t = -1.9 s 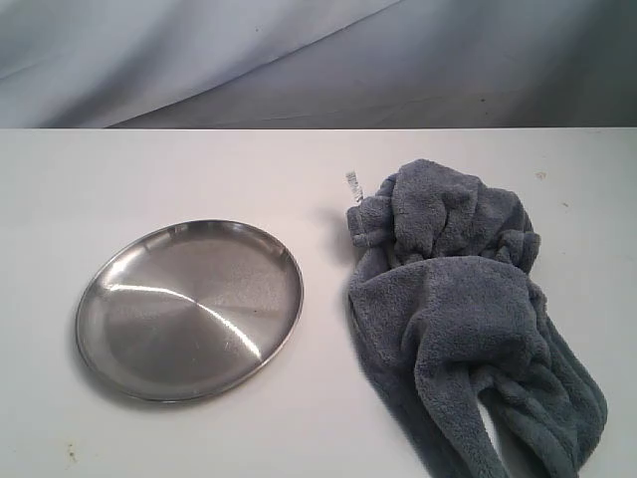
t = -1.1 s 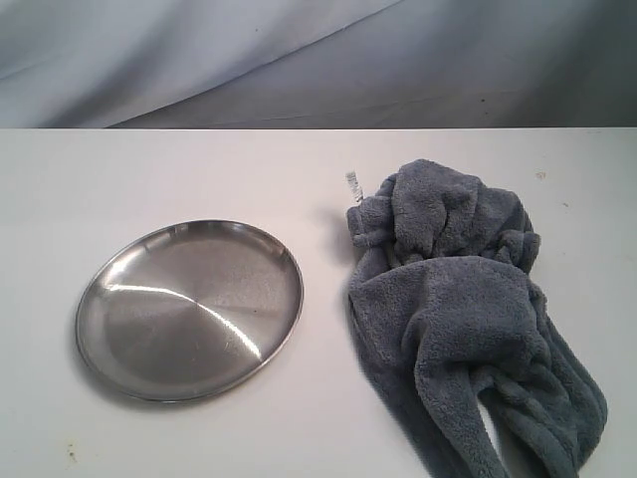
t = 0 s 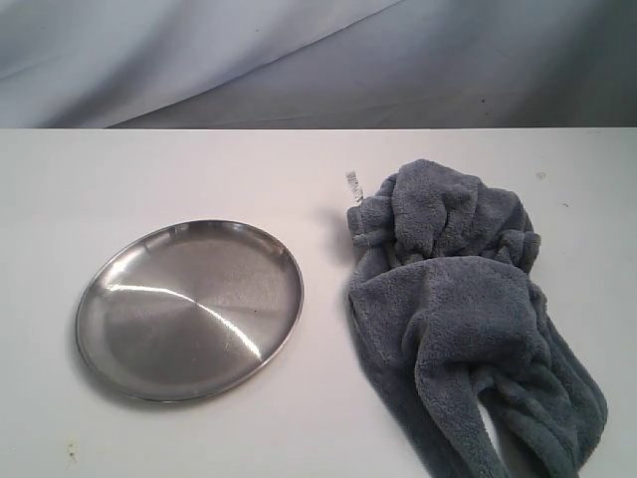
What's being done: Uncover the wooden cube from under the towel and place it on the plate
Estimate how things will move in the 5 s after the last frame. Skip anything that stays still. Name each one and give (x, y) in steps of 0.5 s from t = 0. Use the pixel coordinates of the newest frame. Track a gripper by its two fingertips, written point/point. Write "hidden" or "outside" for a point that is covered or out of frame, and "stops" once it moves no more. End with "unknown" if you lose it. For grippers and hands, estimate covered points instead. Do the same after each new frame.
robot's right gripper: outside outside (575, 265)/(575, 265) (487, 276)/(487, 276) (445, 282)/(445, 282) (426, 292)/(491, 277) (433, 292)/(498, 276) (419, 259)/(479, 248) (392, 190)/(413, 187) (312, 200)/(312, 200) (194, 269)/(194, 269)

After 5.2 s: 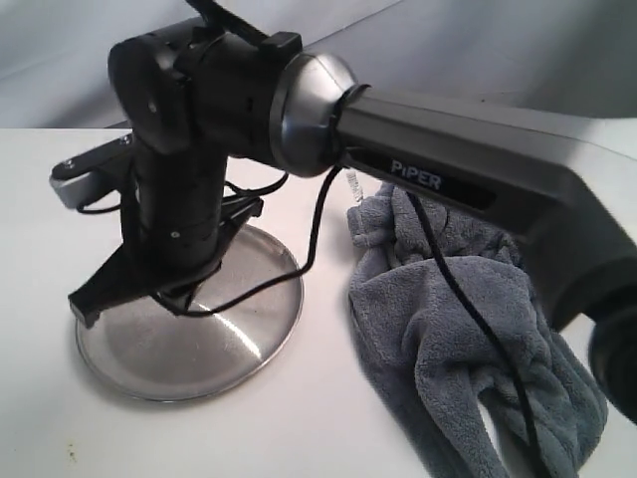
robot's right gripper: (173, 308)/(173, 308) (276, 413)/(276, 413) (495, 417)/(495, 417) (555, 267)/(555, 267) (487, 193)/(487, 193) (331, 172)/(331, 172) (240, 278)/(240, 278) (319, 368)/(319, 368) (471, 349)/(471, 349) (494, 299)/(494, 299) (457, 274)/(457, 274)

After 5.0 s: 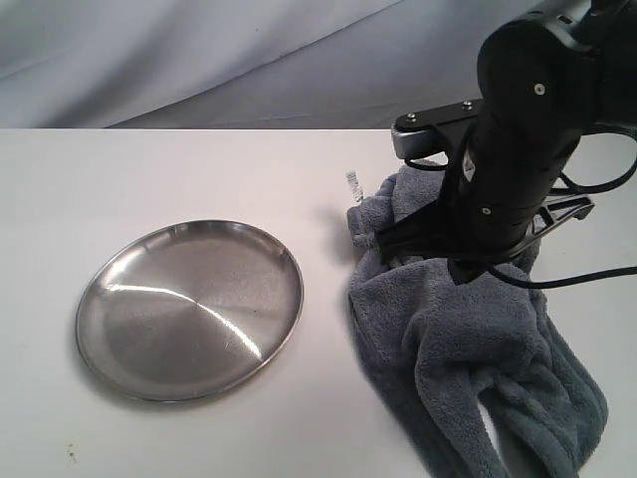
gray towel: (470, 319) (470, 319) (470, 319) (471, 319) (477, 320) (481, 314) (490, 296) (506, 265) (514, 213) (470, 182) (413, 194)
robot's right gripper: (456, 275)/(456, 275) (424, 282)/(487, 268) (410, 299)/(475, 283) (430, 306)/(476, 292) (450, 290)/(452, 290) (468, 223)/(470, 223) (508, 190)/(510, 189) (565, 140)/(568, 139) (578, 75)/(580, 74) (437, 64)/(439, 64) (357, 79)/(359, 79)

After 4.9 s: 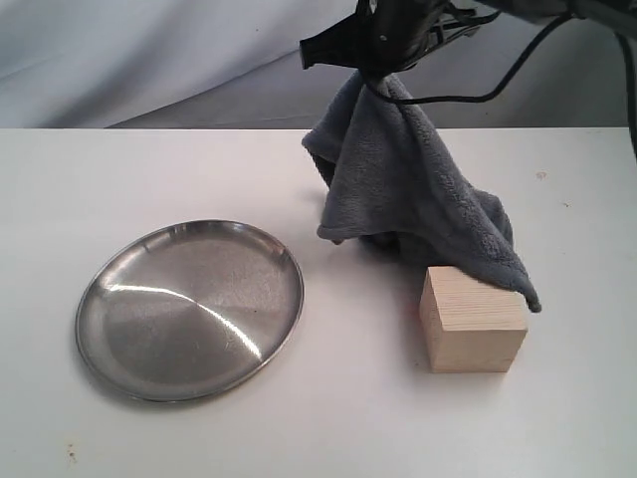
gray towel: (414, 188) (409, 209) (406, 221) (406, 220) stops
robot's right gripper: (371, 74)/(373, 74) (349, 130)/(350, 130) (349, 164)/(350, 164) (319, 176)/(386, 161) (327, 152)/(400, 137) (346, 135)/(431, 124) (391, 188)/(484, 175) (495, 214)/(498, 214) (470, 241)/(470, 241) (475, 279)/(475, 279) (450, 281)/(509, 275)

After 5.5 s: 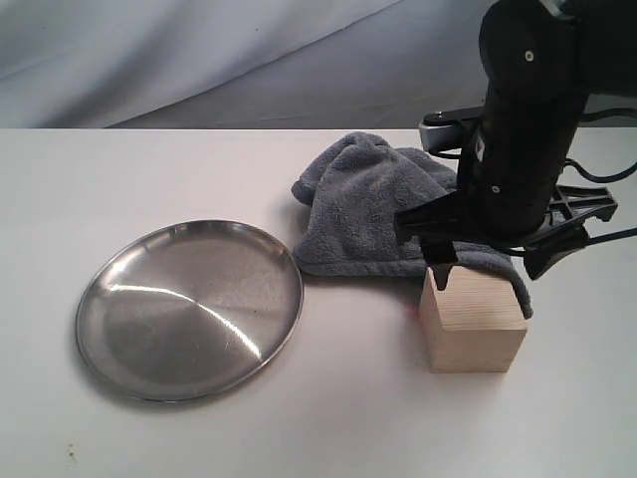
wooden cube: (473, 320) (473, 320) (477, 320) (476, 319) (456, 315) (449, 314) (447, 314) (448, 314) (449, 310) (424, 314) (420, 315)
robot's right gripper: (439, 283)/(523, 274) (434, 311)/(524, 298) (440, 327)/(526, 309) (440, 328)/(525, 309) (405, 307)/(489, 297) (407, 305)/(490, 297) (398, 297)/(494, 289) (391, 299)/(485, 292) (407, 313)/(495, 297) (384, 298)/(471, 285) (385, 296)/(477, 287)

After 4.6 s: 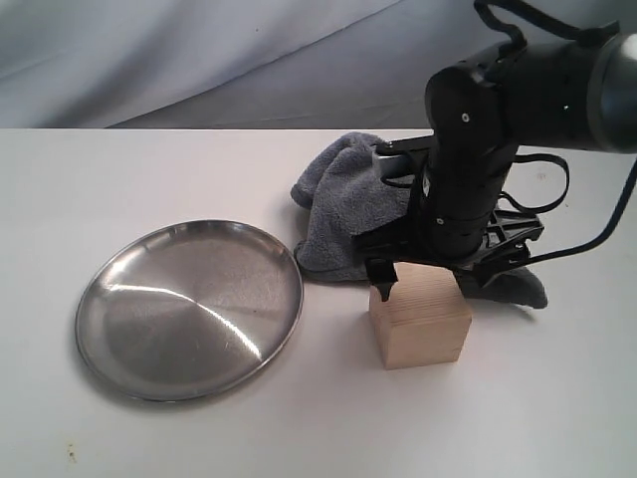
wooden cube: (420, 315) (420, 315) (420, 315) (420, 315) (420, 315) (420, 313) (421, 312) (407, 299) (350, 263) (274, 244) (220, 261)
robot's right gripper: (384, 293)/(472, 282) (377, 295)/(469, 289) (358, 291)/(448, 289) (371, 283)/(460, 277) (370, 293)/(457, 286) (368, 328)/(447, 322) (372, 328)/(444, 322) (367, 293)/(443, 288) (294, 277)/(374, 267) (198, 238)/(280, 229) (166, 266)/(241, 249)

